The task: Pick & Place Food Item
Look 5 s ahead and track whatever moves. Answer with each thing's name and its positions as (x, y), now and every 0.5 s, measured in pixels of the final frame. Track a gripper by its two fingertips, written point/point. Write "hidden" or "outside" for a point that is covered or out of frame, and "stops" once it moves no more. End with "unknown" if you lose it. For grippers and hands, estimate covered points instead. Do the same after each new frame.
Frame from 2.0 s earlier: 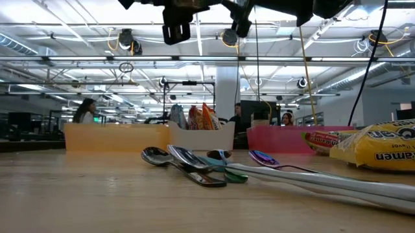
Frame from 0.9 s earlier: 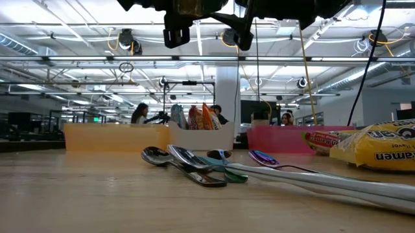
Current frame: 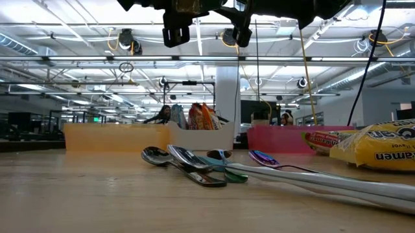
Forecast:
green spice bottle: (195, 3) (195, 4) (200, 4) (207, 5) (236, 15) (257, 34) (271, 47) (285, 67) (292, 72) (292, 74) (293, 76)
robot's left gripper: (205, 13)/outside (205, 17)/outside (202, 19)/outside outside (169, 1)/outside (166, 14)/outside stops
robot's right gripper: outside/(209, 4) outside/(209, 4) outside/(209, 4) outside/(216, 7) outside/(240, 15) (265, 17)/(265, 32) (269, 28)/(273, 35) (279, 53)/(285, 57) (283, 56)/(289, 60) (285, 60)/(291, 63) (285, 61)/(290, 65)

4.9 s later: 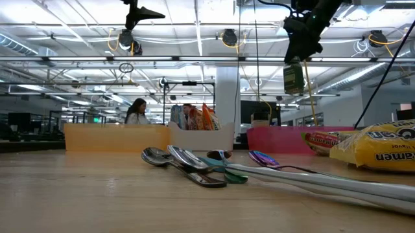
green spice bottle: (293, 76) (291, 76) (290, 93) (289, 111) (288, 123) (287, 132) (286, 133) (285, 133) (283, 133) stops
robot's right gripper: (285, 61)/(290, 65) (283, 59)/(288, 64) (286, 65)/(291, 68) (280, 92)/(288, 94) (281, 104)/(289, 105) (279, 113)/(289, 114) (278, 113)/(288, 114) (277, 113)/(288, 114) (274, 112)/(285, 113) (275, 112)/(285, 113) (272, 102)/(281, 104)

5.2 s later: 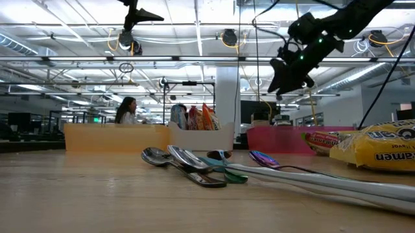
robot's left gripper: (164, 19)/outside (164, 19)/outside (164, 20)/(170, 0) (164, 20)/(170, 0) (164, 20)/outside outside (168, 14)/outside (149, 48)/(145, 10) (139, 89)/(156, 51) (137, 126)/(160, 105) (147, 163)/(170, 139)
robot's right gripper: (268, 90)/(276, 93) (279, 98)/(286, 100) (283, 122)/(292, 123) (282, 122)/(291, 122) (280, 115)/(288, 118) (254, 52)/(257, 66) (230, 11)/(231, 31) (245, 20)/(245, 43) (273, 30)/(268, 53) (284, 11)/(275, 37) (285, 11)/(276, 38)

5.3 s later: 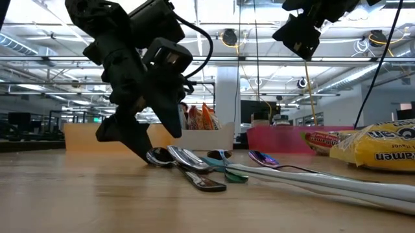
dark metal spoon: (185, 170) (167, 165) (123, 153) (128, 61) (134, 42) (127, 57) (128, 85) (134, 108) (128, 119) hidden hidden
robot's left gripper: (151, 166)/(175, 142) (155, 164)/(158, 162) (126, 131)/(126, 131) (124, 50)/(124, 50) (114, 36)/(114, 36) (111, 49)/(111, 49) (107, 76)/(108, 76) (118, 97)/(118, 97) (114, 117)/(114, 117) (109, 126)/(109, 126) (107, 134)/(108, 133)
robot's right gripper: (284, 12)/(276, 39) (284, 13)/(276, 39) (283, 12)/(275, 39) (283, 12)/(275, 38) (283, 12)/(275, 38) (252, 7)/(249, 30) (242, 19)/(243, 39) (240, 27)/(241, 45) (241, 37)/(243, 54) stops

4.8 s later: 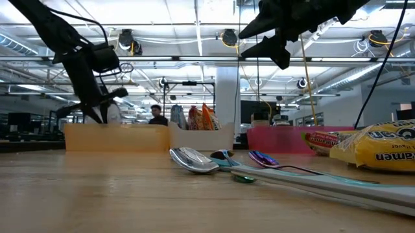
orange plastic bin: (117, 138) (117, 138) (117, 138) (121, 138) (124, 138) stops
robot's left gripper: (108, 129)/(108, 129) (108, 134)/(110, 133) (103, 136)/(106, 134) (105, 135)/(110, 133) (142, 91)/(145, 86) outside outside outside (226, 18)/(227, 4) outside outside
robot's right gripper: (240, 39)/(243, 55) (240, 39)/(243, 56) (240, 39)/(243, 56) (240, 39)/(243, 56) (240, 39)/(243, 56) (240, 38)/(243, 55) (243, 28)/(244, 49) (252, 14)/(249, 38) outside/(250, 20) outside (320, 24)/(308, 33)

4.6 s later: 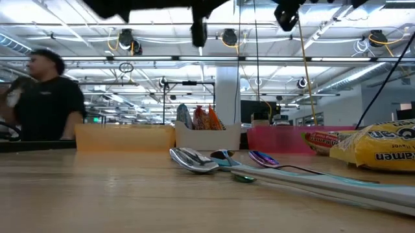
red and green ramen packet: (334, 142) (334, 142) (334, 142) (334, 142) (334, 142) (334, 142) (334, 142) (335, 142) (336, 132) (316, 90) (271, 67)
robot's left gripper: outside (246, 5)/outside (244, 13)/(247, 4) (250, 19)/(253, 9) (263, 14)/(263, 12) (258, 29)/(261, 14) (258, 32)/(263, 7) (258, 31)/(263, 6) (259, 30)/(263, 5) (262, 26)/(267, 1) (270, 10)/outside
robot's right gripper: outside (335, 40)/(320, 45) (386, 98)/(363, 97) (380, 115)/(358, 111) (379, 116)/(357, 112) (380, 116)/(357, 112) (383, 136)/(361, 129) (370, 138)/(361, 135) (357, 119)/(356, 119) (310, 51)/(310, 51) (268, 30)/(268, 30)

